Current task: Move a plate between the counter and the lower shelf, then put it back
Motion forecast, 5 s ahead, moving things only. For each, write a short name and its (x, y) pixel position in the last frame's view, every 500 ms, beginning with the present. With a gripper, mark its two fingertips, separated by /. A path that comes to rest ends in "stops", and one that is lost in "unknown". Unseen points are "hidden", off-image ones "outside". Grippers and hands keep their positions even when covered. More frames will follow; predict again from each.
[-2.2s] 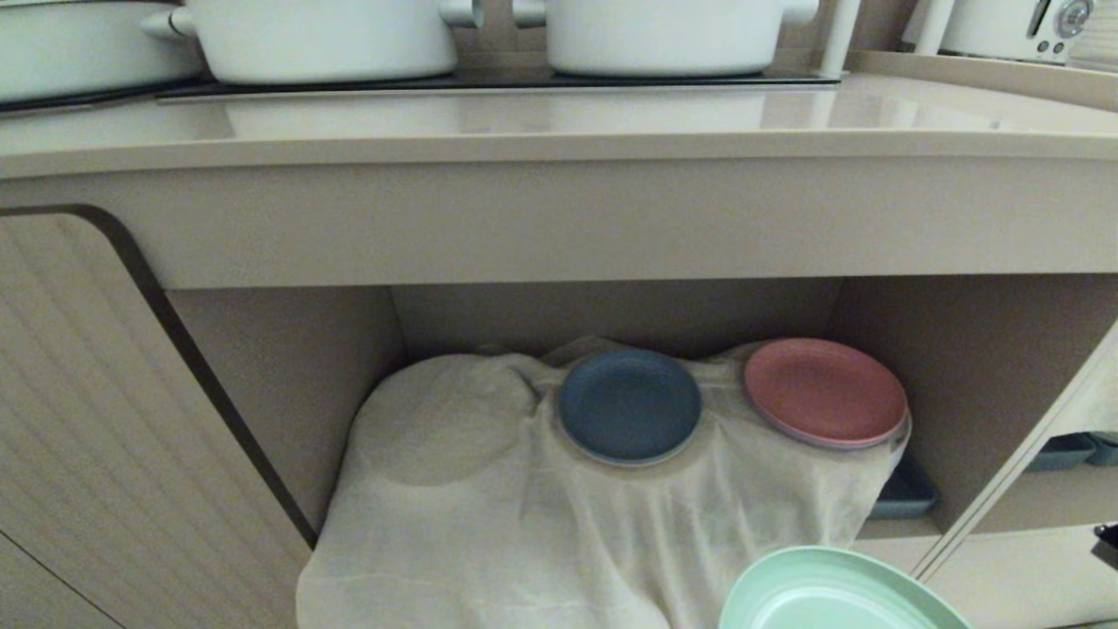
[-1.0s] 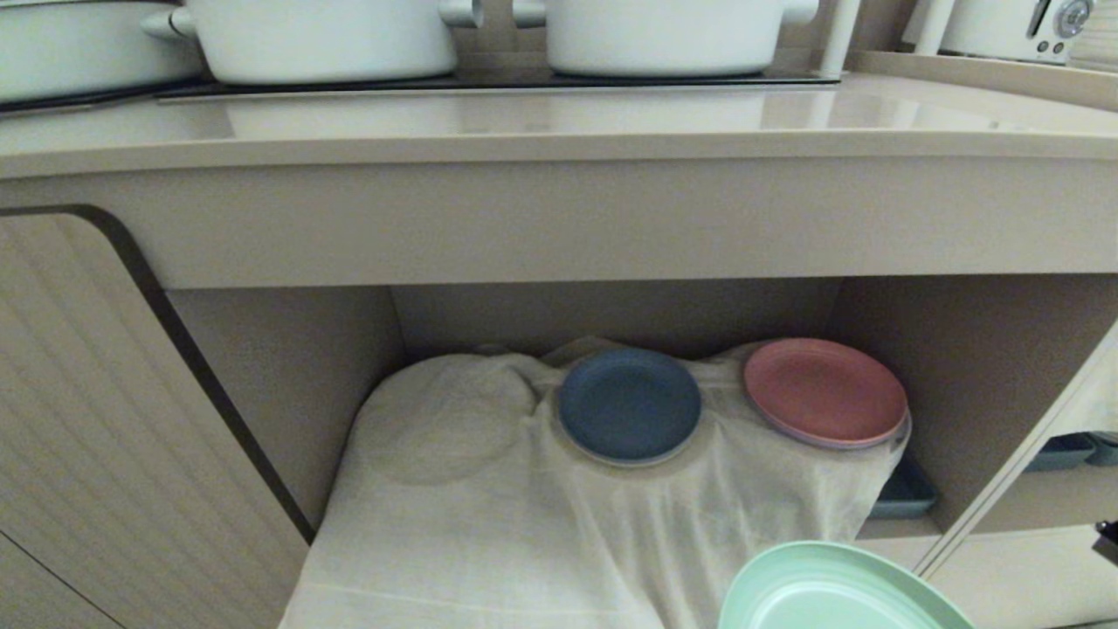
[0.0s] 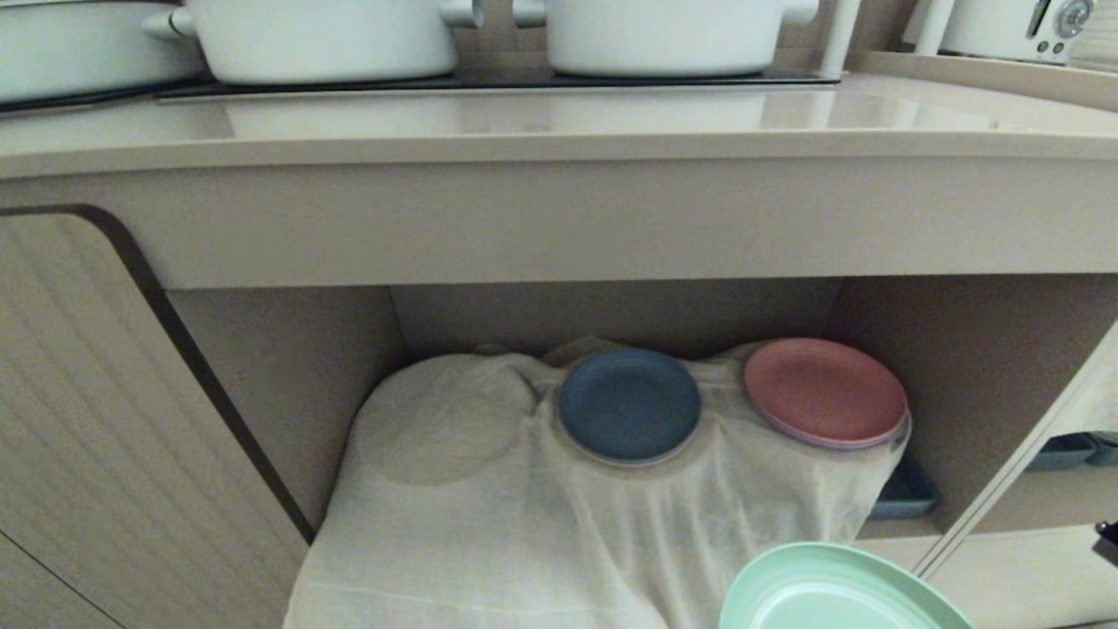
green plate: (854, 627) (853, 627) (854, 627) (854, 627) (855, 627) (855, 627) (852, 627) (850, 627) (843, 617) (840, 597) (836, 574)
robot's right gripper: outside outside outside outside outside outside outside outside outside outside (951, 611)/(957, 614)

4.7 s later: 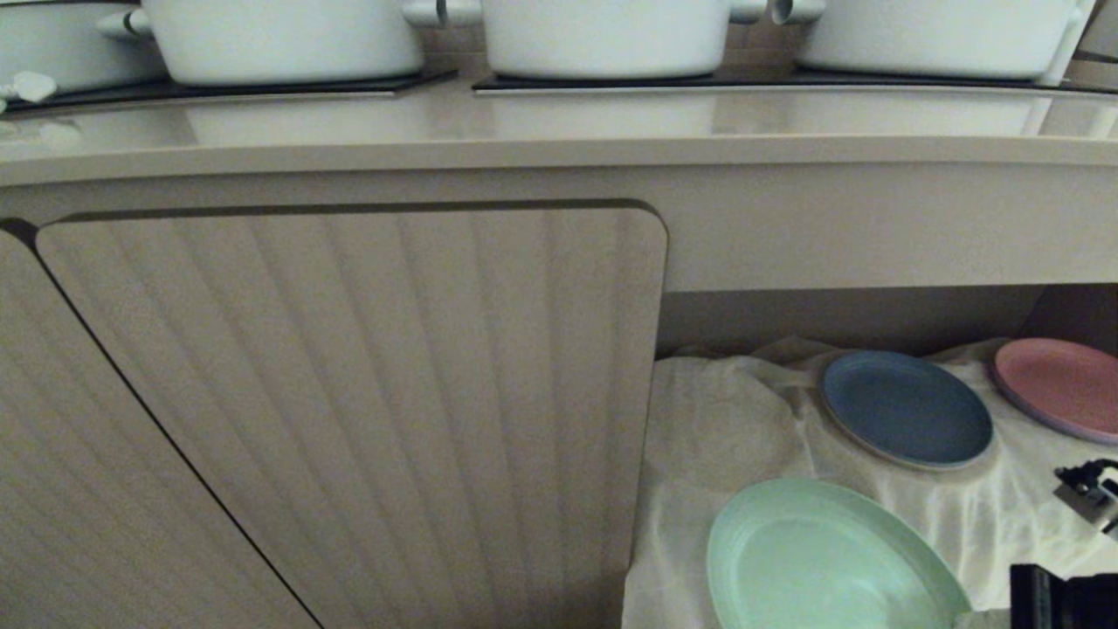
green plate: (840, 589) (830, 562) (814, 540) (797, 513) (781, 495) (765, 478) (750, 462) (741, 450) (732, 438) (725, 428) (718, 419)
robot's right gripper: outside (942, 597)/(948, 601) (916, 567)/(921, 571) (892, 538)/(897, 541) (868, 520)/(873, 523) (846, 503)/(850, 506) (830, 485)/(834, 488) (817, 472)/(821, 475) (804, 458)/(808, 461) (793, 446)/(796, 449) (784, 448)/(787, 450)

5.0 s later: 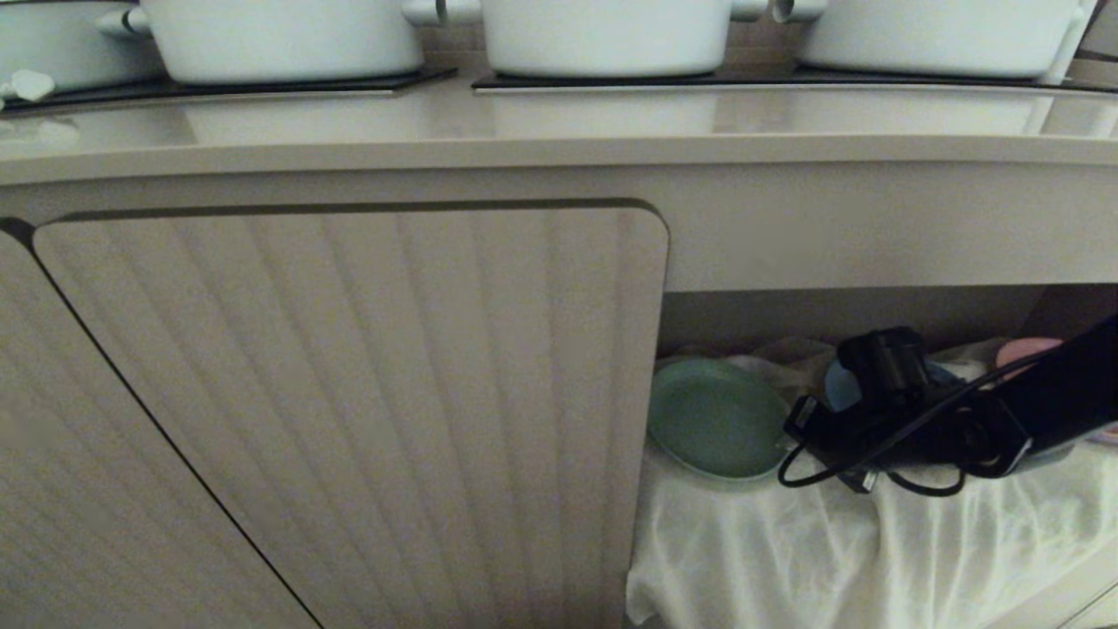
robot's right gripper: (784, 448)/(787, 450) (778, 448)/(781, 451) (774, 446)/(785, 455) (761, 431)/(801, 465) (762, 427)/(817, 470) (767, 439)/(831, 483) (774, 446)/(842, 493) (781, 455)/(853, 503) (790, 463)/(866, 509) (806, 476)/(887, 523) (823, 488)/(907, 534)

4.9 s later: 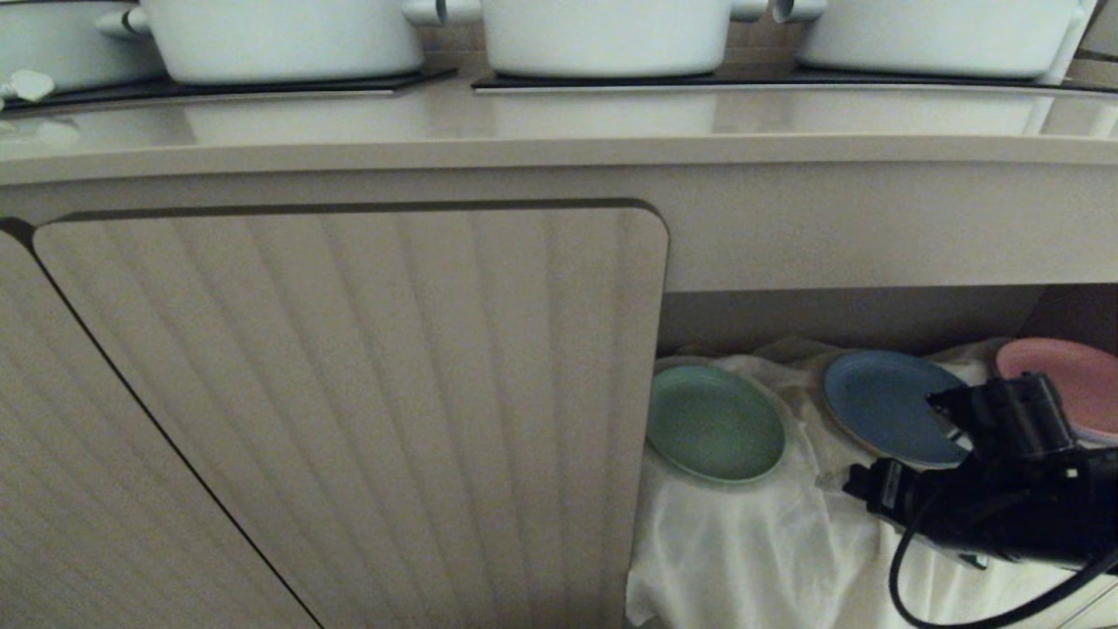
robot's right gripper: (819, 487)/(903, 532) (839, 504)/(927, 551) (892, 543)/(932, 562) (948, 578)/(952, 580) (1025, 580)/(1029, 581) (1106, 587)/(1111, 588) outside outside outside stops

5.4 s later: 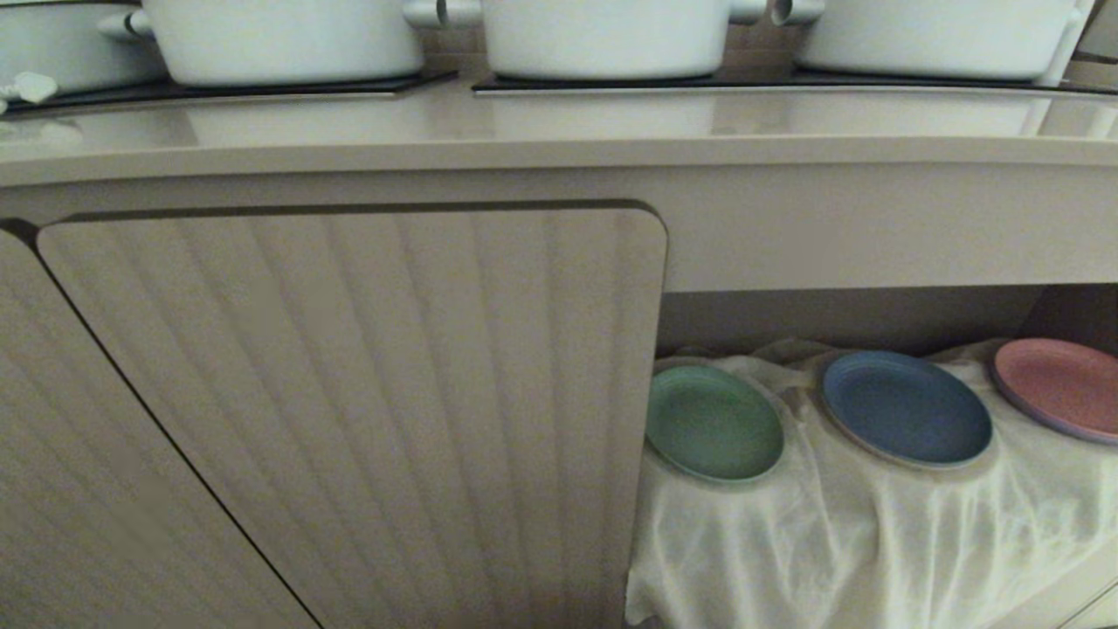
robot's right gripper: outside outside outside (1057, 537)/(1061, 536) (967, 525)/(970, 524) (914, 516)/(917, 517) (871, 482)/(873, 482) (848, 481)/(850, 481) (835, 480)/(837, 480) (818, 486)/(831, 485) (803, 485)/(839, 482)

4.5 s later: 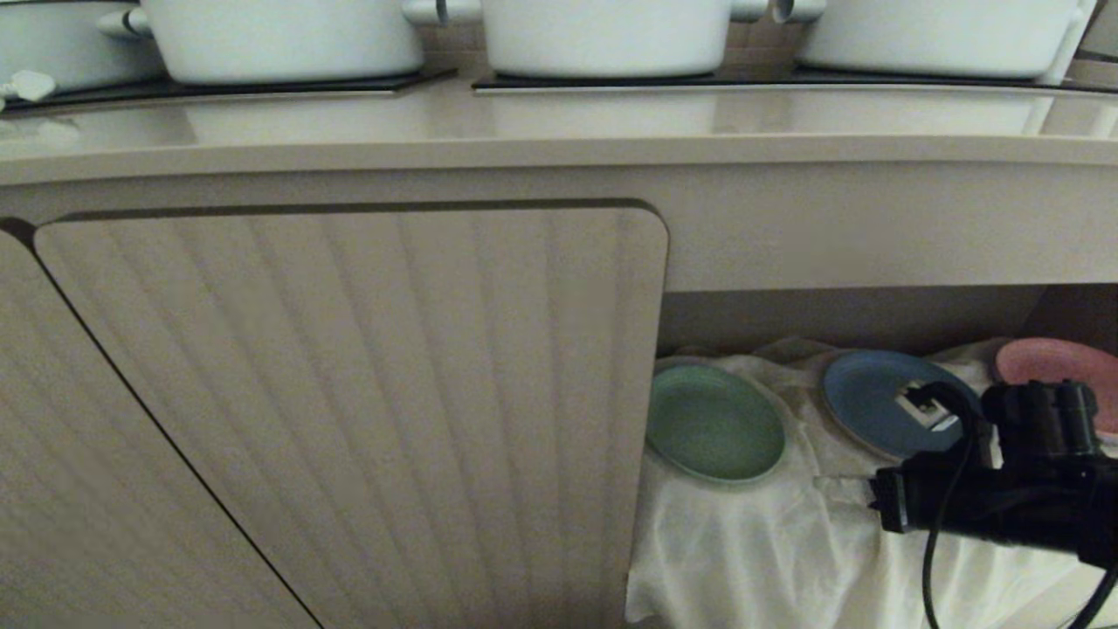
robot's right gripper: (817, 486)/(832, 484) (803, 486)/(839, 482) (797, 478)/(848, 477) (780, 484)/(835, 483) (767, 479)/(823, 478) (757, 459)/(814, 460) (755, 459)/(813, 460) (750, 450)/(807, 451) (741, 452)/(798, 452) stops

